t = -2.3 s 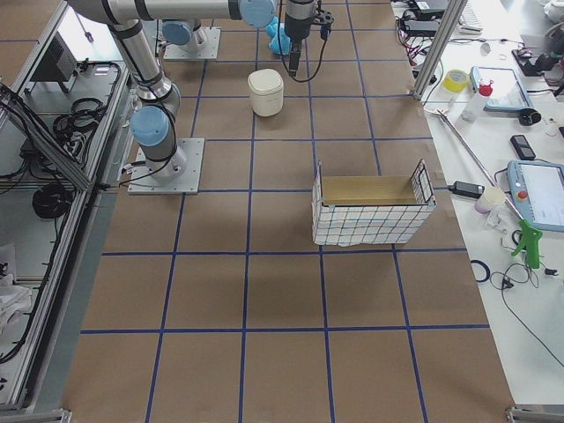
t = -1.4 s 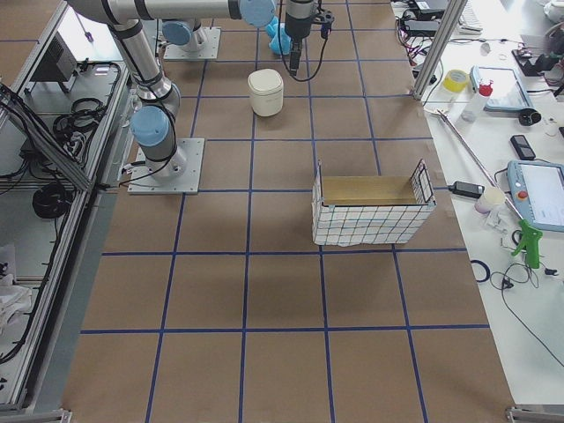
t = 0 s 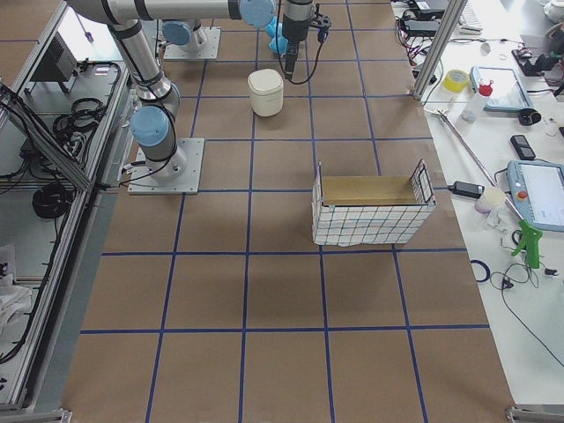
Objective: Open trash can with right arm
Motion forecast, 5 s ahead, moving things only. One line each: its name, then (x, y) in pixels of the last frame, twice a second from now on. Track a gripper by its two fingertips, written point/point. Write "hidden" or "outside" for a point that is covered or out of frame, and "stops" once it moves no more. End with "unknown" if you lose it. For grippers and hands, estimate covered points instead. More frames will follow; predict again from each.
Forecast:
black robot gripper: (288, 79)/(288, 78) (288, 80)/(288, 78) (287, 80)/(287, 78) (287, 80)/(287, 78) (286, 80)/(286, 78) (284, 77)/(284, 75) (280, 74)/(280, 72) (276, 79)/(276, 78) (273, 85)/(273, 83) stops

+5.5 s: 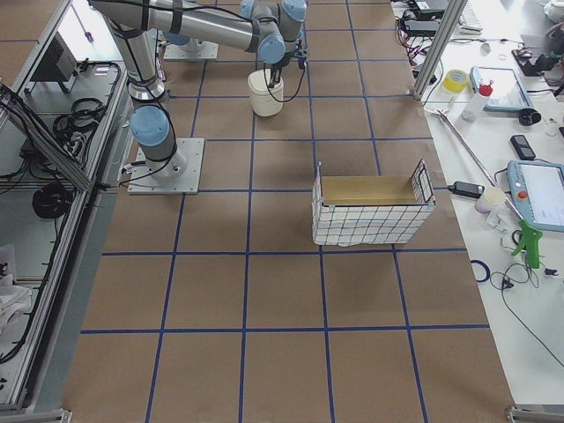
black robot gripper: (271, 88)/(271, 86) (270, 89)/(270, 87) (272, 88)/(272, 86) (281, 83)/(281, 81) (290, 77)/(290, 75) (297, 80)/(297, 78) (304, 86)/(304, 84) (302, 86)/(302, 84) (299, 85)/(299, 83) stops

